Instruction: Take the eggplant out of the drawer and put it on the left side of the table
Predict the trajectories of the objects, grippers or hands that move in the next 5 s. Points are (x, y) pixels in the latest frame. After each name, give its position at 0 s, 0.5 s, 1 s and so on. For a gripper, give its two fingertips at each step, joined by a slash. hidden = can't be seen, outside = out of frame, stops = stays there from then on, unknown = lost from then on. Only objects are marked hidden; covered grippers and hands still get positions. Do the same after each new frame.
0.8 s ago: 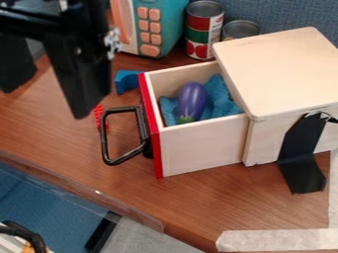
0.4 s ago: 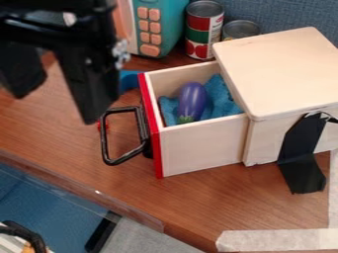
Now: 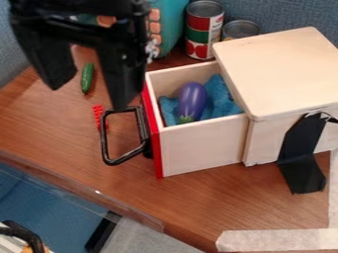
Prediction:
purple toy eggplant: (192, 103) (192, 103) (192, 103) (192, 103) (192, 103) (191, 103) (191, 103) (183, 98) (149, 76) (114, 53) (79, 30)
black robot gripper: (60, 86)/(123, 107) (91, 77)/(142, 95) (117, 70)/(159, 84) (137, 69)/(174, 79) (163, 79)/(201, 89) (173, 86)/(211, 97) (172, 92)/(209, 102) (164, 93)/(200, 102) (129, 73)/(166, 78) (94, 53)/(132, 53) (60, 33)/(98, 29)

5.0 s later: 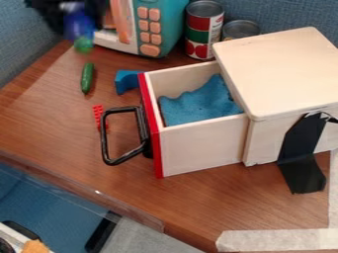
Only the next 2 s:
purple toy eggplant: (79, 30) (63, 58) (46, 86) (47, 95) (51, 98)
black robot gripper: (60, 33)/(98, 29) (45, 63)/(81, 58) (30, 93)/(63, 87) (30, 102)/(64, 96) (31, 84)/(69, 78)

